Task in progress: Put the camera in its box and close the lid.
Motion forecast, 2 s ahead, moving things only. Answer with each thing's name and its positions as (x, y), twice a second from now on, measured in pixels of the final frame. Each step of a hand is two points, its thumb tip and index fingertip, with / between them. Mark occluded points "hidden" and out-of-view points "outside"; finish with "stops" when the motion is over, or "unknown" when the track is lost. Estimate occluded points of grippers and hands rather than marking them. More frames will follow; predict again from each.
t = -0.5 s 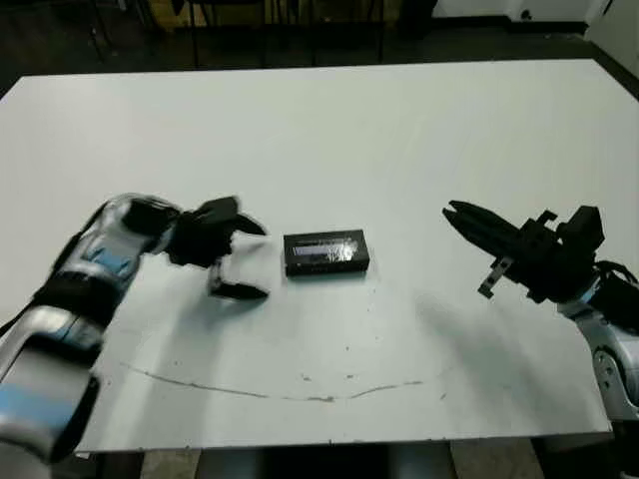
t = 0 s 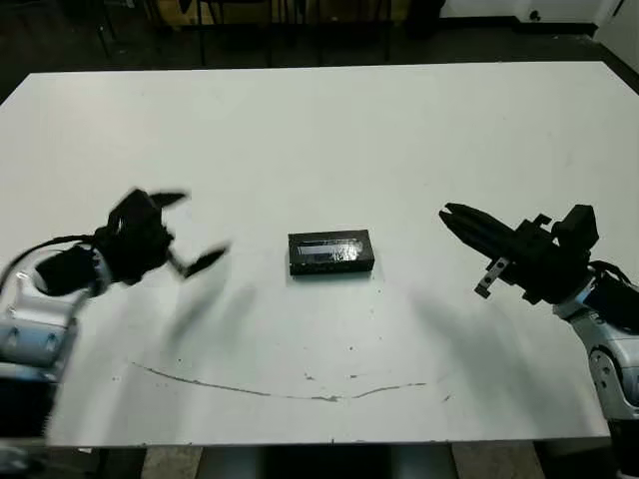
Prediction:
left robot hand: (228, 247)/(189, 195) (295, 260)/(280, 203) (334, 273)/(327, 213) (336, 283)/(325, 224) (333, 289)/(324, 230)

